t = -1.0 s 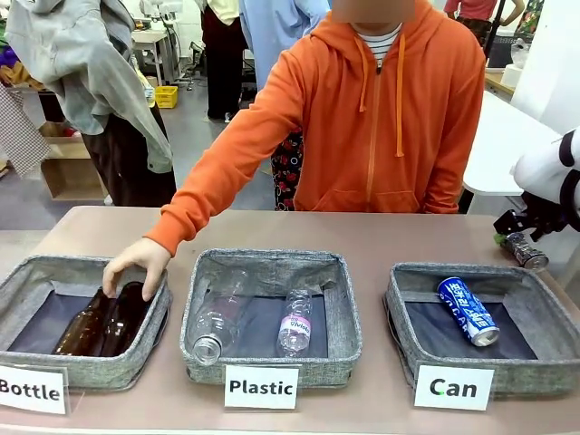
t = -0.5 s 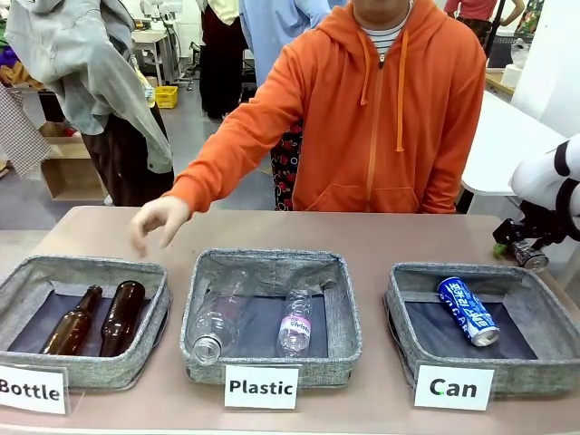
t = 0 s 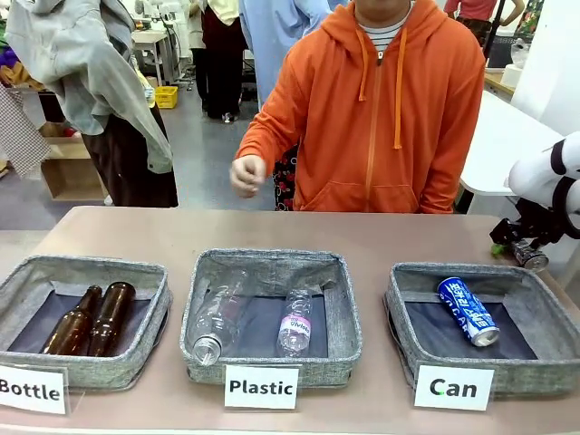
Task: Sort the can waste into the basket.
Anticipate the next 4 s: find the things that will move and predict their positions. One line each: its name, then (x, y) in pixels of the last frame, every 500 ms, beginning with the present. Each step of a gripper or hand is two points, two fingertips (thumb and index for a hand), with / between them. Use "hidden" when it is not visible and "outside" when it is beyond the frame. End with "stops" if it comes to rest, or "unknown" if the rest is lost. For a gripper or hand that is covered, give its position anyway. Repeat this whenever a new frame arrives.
black patterned can: (526, 251) (526, 251) (530, 247) (543, 218) (550, 202) (517, 251) (486, 285) (443, 329) (442, 333)
human hand: (260, 181)/(255, 190) (306, 179)/(304, 187) outside outside outside outside outside outside outside
robot's left gripper: outside (0, 168)/(31, 176) outside/(9, 170) stops
robot's right gripper: (531, 253)/(498, 251) (516, 255)/(511, 255) (517, 255)/(507, 255) (524, 220)/(524, 220) (529, 222)/(529, 222) (498, 276)/(507, 294) (502, 271)/(513, 291) (499, 253)/(512, 283) (475, 222)/(469, 214)

